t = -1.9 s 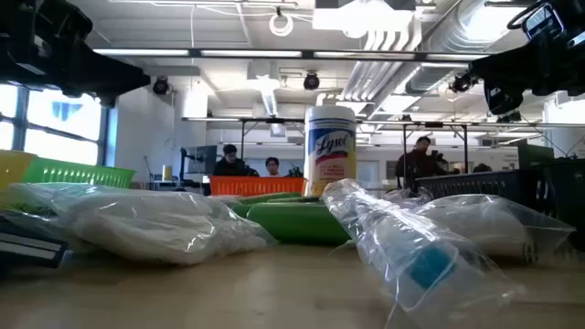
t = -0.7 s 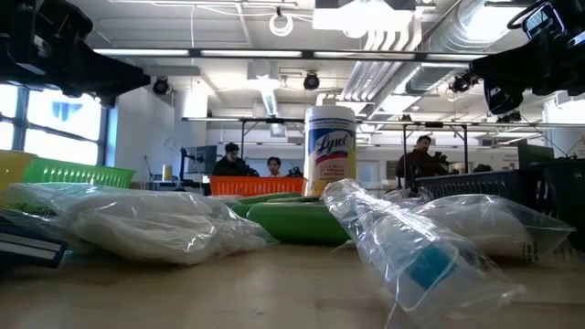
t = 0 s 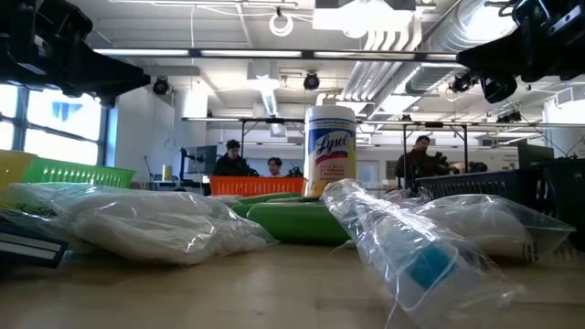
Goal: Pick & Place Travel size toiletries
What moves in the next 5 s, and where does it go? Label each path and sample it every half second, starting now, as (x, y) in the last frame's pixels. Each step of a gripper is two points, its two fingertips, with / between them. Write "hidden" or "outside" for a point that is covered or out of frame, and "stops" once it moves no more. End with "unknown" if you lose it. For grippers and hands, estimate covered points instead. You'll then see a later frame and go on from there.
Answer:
red toothbrush in clear bag: (395, 196) (395, 196) (395, 196) (395, 196) (395, 196) (395, 196) (395, 196) (395, 196) (397, 195) (391, 178) (380, 152)
black plastic basket: (492, 202) (492, 202) (492, 202) (492, 202) (492, 202) (492, 202) (492, 202) (492, 202) (492, 202) (504, 202) (526, 202)
robot's right gripper: (457, 59)/(457, 59) (428, 65)/(428, 65) (405, 97)/(405, 97) (387, 130)/(387, 130) (373, 145)/(375, 146) (367, 149)/(387, 155) (382, 170)/(407, 178) (373, 194)/(398, 201) (370, 207)/(394, 212) (378, 209)/(387, 211) (376, 198)/(378, 199)

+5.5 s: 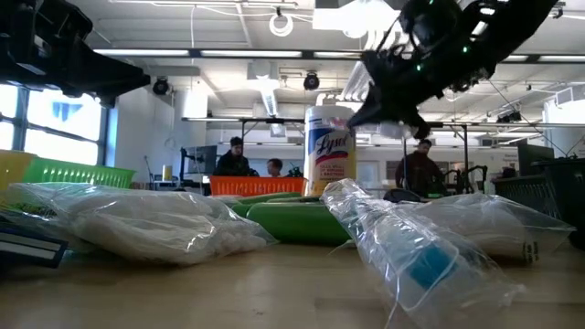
red toothbrush in clear bag: (369, 126) (367, 99) (364, 71) (357, 62) (347, 58) (334, 56) (321, 54) (316, 53) (307, 71) (277, 79) (271, 79)
robot's left gripper: (148, 81)/(141, 76) (148, 81)/(141, 76) (149, 76)/(142, 70) (152, 72)/(139, 58) (153, 60)/(140, 40) (156, 60)/(144, 39) (171, 63)/(161, 42) (192, 67)/(186, 49) (214, 92)/(216, 75) (242, 95)/(243, 76) (253, 90)/(252, 71)
robot's right gripper: (348, 125)/(349, 126) (347, 74)/(347, 75) (346, 64)/(347, 66) (346, 61)/(346, 63) (320, 54)/(320, 56) (305, 59)/(305, 60) (298, 41)/(298, 43) (298, 40)/(298, 42) (292, 55)/(292, 57) (253, 66)/(253, 67) (253, 72)/(254, 73)

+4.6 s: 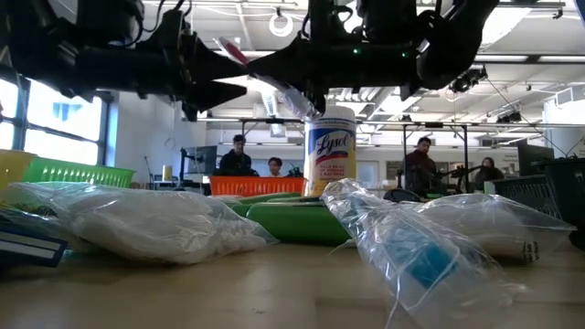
red toothbrush in clear bag: (270, 80) (271, 79) (286, 58) (285, 88) (284, 93) (284, 92) (284, 94) (284, 96) (282, 102) (279, 101) (259, 113)
robot's left gripper: (249, 89)/(250, 70) (253, 88)/(253, 70) (253, 91)/(253, 72) (258, 81)/(258, 62) (260, 78)/(261, 63) (260, 75)/(261, 69) (260, 75)/(260, 72) (260, 80)/(260, 77) (259, 84)/(259, 82) (257, 81)/(257, 79) (242, 95)/(243, 93)
robot's right gripper: (252, 67)/(252, 69) (255, 67)/(255, 68) (267, 48)/(268, 50) (266, 80)/(266, 81) (265, 84)/(266, 86) (265, 84)/(266, 86) (265, 84)/(266, 86) (265, 84)/(266, 86) (264, 77)/(266, 84) (282, 50)/(285, 65) (297, 44)/(300, 59)

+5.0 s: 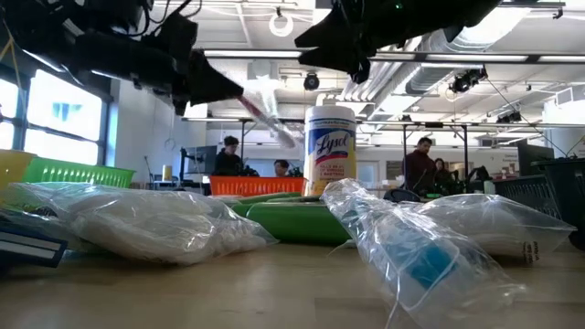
red toothbrush in clear bag: (259, 113) (245, 143) (225, 159) (219, 173) stops
robot's left gripper: (242, 95)/(243, 93) (232, 126)/(234, 124) (229, 130)/(236, 121) (229, 126)/(238, 116) (234, 121)/(241, 111) (233, 123)/(240, 114) (242, 101)/(244, 97) (243, 92)/(244, 92) (241, 102)/(241, 101) (242, 98)/(242, 98) (243, 93)/(243, 93)
robot's right gripper: (297, 44)/(300, 59) (296, 46)/(300, 61) (296, 49)/(300, 62) (297, 50)/(301, 63) (310, 80)/(316, 91) (358, 123)/(367, 133) (375, 111)/(375, 111) (443, 131)/(443, 132) (538, 125)/(538, 125) outside outside

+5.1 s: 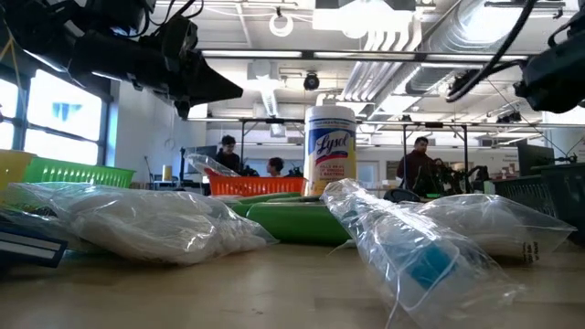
robot's right gripper: outside outside outside outside outside outside outside outside outside (559, 119)/(559, 119) (455, 128)/(455, 128)

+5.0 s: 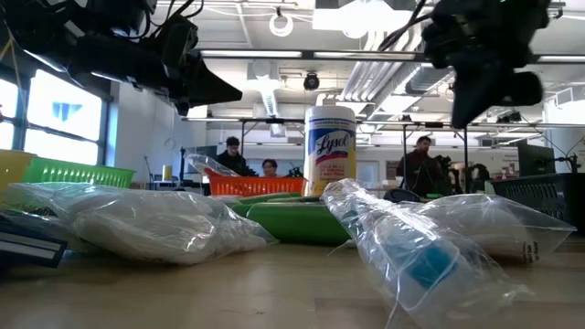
robot's right gripper: (455, 128)/(455, 128) (384, 102)/(384, 102) (349, 66)/(349, 66) (337, 79)/(337, 86) (326, 90)/(327, 102) (324, 148)/(321, 153) (325, 204)/(320, 202) (320, 213)/(316, 209) (322, 214)/(317, 211) stops

